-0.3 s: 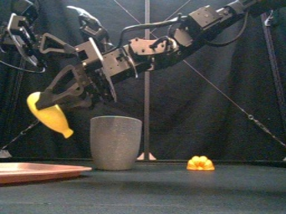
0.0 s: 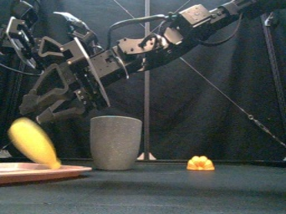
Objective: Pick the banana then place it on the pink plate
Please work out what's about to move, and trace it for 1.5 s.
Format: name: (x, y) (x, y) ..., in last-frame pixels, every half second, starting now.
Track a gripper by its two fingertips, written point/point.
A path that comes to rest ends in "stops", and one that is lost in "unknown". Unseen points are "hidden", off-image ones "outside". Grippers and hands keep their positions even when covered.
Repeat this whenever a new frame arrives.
yellow banana: (33, 143) (4, 151) hidden hidden
right gripper: (21, 112)/(38, 121) (50, 78)/(66, 95) (135, 46)/(137, 65) (163, 58)/(164, 73)

